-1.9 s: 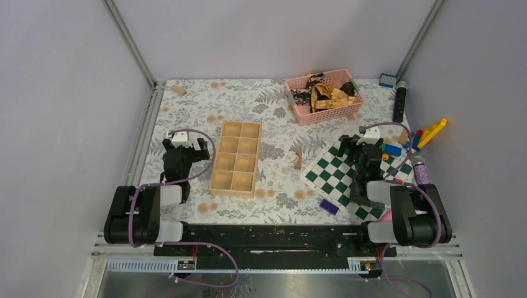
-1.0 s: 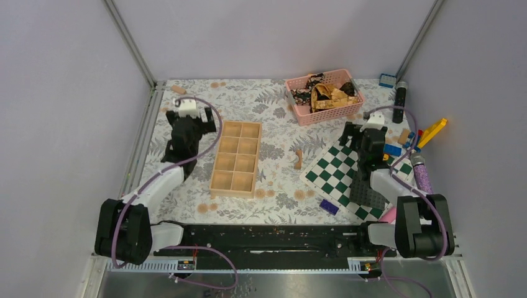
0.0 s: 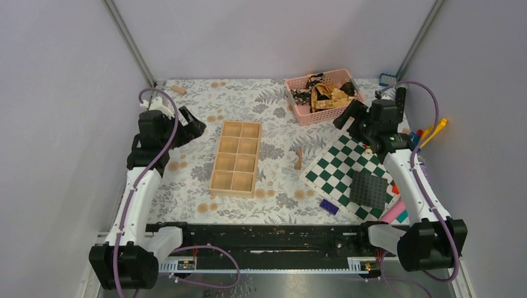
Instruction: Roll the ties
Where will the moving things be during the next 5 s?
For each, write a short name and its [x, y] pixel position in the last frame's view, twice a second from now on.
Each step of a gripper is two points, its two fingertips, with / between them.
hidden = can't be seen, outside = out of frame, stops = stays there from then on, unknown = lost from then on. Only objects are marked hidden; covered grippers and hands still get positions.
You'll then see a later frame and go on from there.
wooden compartment tray: [236, 159] [236, 159] [236, 159] [236, 159] [236, 159] [232, 147] [221, 130] [192, 117] [181, 122] [175, 121] [174, 122]
robot's left gripper: [186, 134]/[204, 125] [191, 155]/[209, 146] [202, 163]/[217, 158] [205, 166]/[214, 163] [214, 161]/[221, 159] [217, 156]/[218, 155] [199, 134]/[200, 134] [172, 118]/[173, 118] [158, 121]/[159, 121] [150, 124]/[155, 124] [151, 120]/[162, 117]
robot's right gripper: [334, 121]/[352, 132] [278, 152]/[293, 157] [267, 157]/[282, 161] [280, 157]/[296, 158] [283, 162]/[300, 162] [287, 164]/[304, 164] [289, 165]/[307, 165] [289, 165]/[307, 165] [287, 168]/[306, 167] [286, 168]/[305, 167] [289, 150]/[311, 150]

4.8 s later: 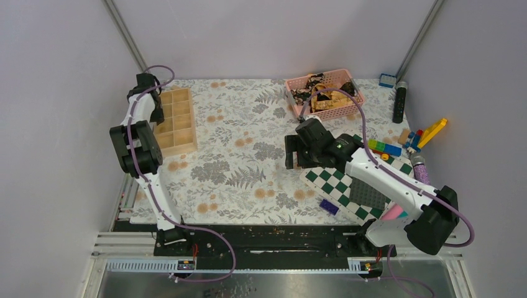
dark brown tie: [343, 91] [343, 91] [343, 91] [343, 91] [343, 91] [343, 91] [343, 91] [339, 93] [332, 96] stops
robot's left gripper: [147, 125]/[156, 124] [168, 100]/[186, 87] [154, 109]/[167, 93] [167, 110]/[176, 96] [170, 120]/[176, 103] [172, 122]/[182, 106] [173, 124]/[183, 108] [176, 124]/[186, 108] [179, 125]/[189, 110] [185, 126]/[195, 111] [186, 126]/[196, 111]
robot's right gripper: [287, 164]/[308, 162] [309, 111]/[331, 117] [320, 103]/[335, 115] [317, 96]/[332, 105] [313, 86]/[325, 92] [309, 96]/[321, 101] [313, 102]/[314, 102] [311, 71]/[311, 71] [311, 64]/[311, 64] [302, 77]/[317, 82] [328, 77]/[338, 88]

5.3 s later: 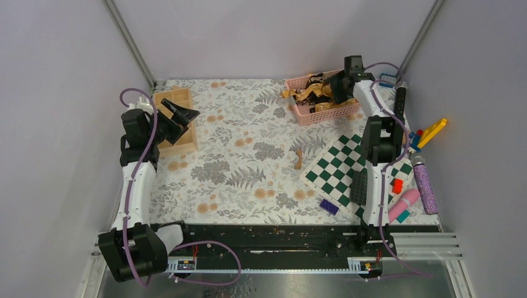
robot's right gripper: [323, 87]/[329, 99] [323, 83]/[324, 98] [322, 82]/[323, 93] [322, 85]/[322, 85] [324, 92]/[324, 92] [320, 98]/[323, 103] [321, 92]/[326, 100] stops

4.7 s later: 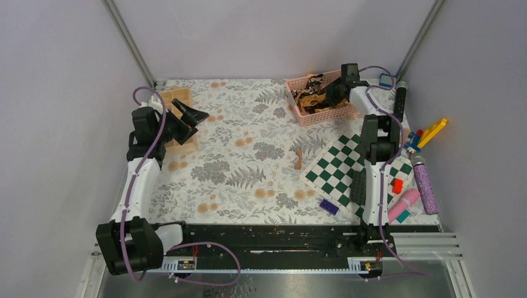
yellow patterned tie: [318, 100] [318, 101] [317, 101] [316, 101] [317, 101] [318, 101] [318, 101] [318, 99] [323, 90] [321, 91] [305, 103]
robot's right gripper: [319, 95]/[323, 101] [319, 90]/[323, 97] [316, 93]/[319, 101] [314, 95]/[317, 103] [312, 92]/[314, 100] [310, 93]/[313, 101] [311, 92]/[314, 100] [312, 100]/[312, 100] [319, 71]/[319, 71] [315, 78]/[315, 78] [290, 87]/[290, 87]

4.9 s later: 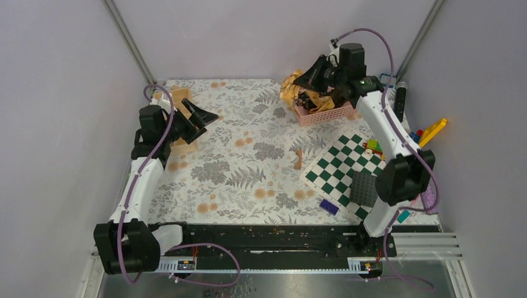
yellow patterned tie: [307, 94] [289, 167] [300, 180] [308, 192] stops
robot's left gripper: [206, 128]/[217, 116] [207, 129]/[219, 117] [221, 135]/[234, 124] [231, 139]/[244, 129] [238, 141]/[253, 132] [287, 144]/[301, 139] [297, 135]/[308, 130] [302, 139]/[312, 134] [305, 140]/[315, 135] [310, 142]/[322, 135] [319, 135]/[325, 132]
robot's right gripper: [294, 82]/[294, 82] [284, 174]/[284, 174] [302, 203]/[302, 203] [313, 218]/[325, 218] [311, 166]/[329, 169] [324, 163]/[340, 170] [330, 167]/[346, 175] [330, 170]/[347, 178] stops

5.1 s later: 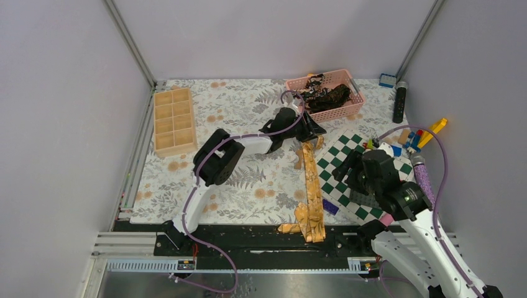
yellow patterned tie: [310, 194] [312, 187] [311, 177] [306, 148] [298, 136] [296, 139] [296, 143] [295, 143] [294, 143] [300, 141] [300, 129]
robot's left gripper: [320, 134]/[325, 131] [328, 115]/[330, 114] [327, 101]/[332, 99] [323, 50]/[328, 49] [315, 44]/[318, 41] [309, 53]/[311, 51] [309, 59]/[310, 57] [306, 61]/[307, 58] [308, 61]/[309, 59] [304, 76]/[308, 72] [298, 70]/[301, 68]
robot's right gripper: [333, 171]/[349, 179] [336, 171]/[352, 179] [343, 167]/[359, 175] [347, 160]/[364, 165] [320, 152]/[334, 150] [315, 108]/[327, 93] [301, 103]/[309, 80] [294, 106]/[299, 91] [294, 100]/[294, 100] [305, 80]/[305, 80] [309, 51]/[309, 51]

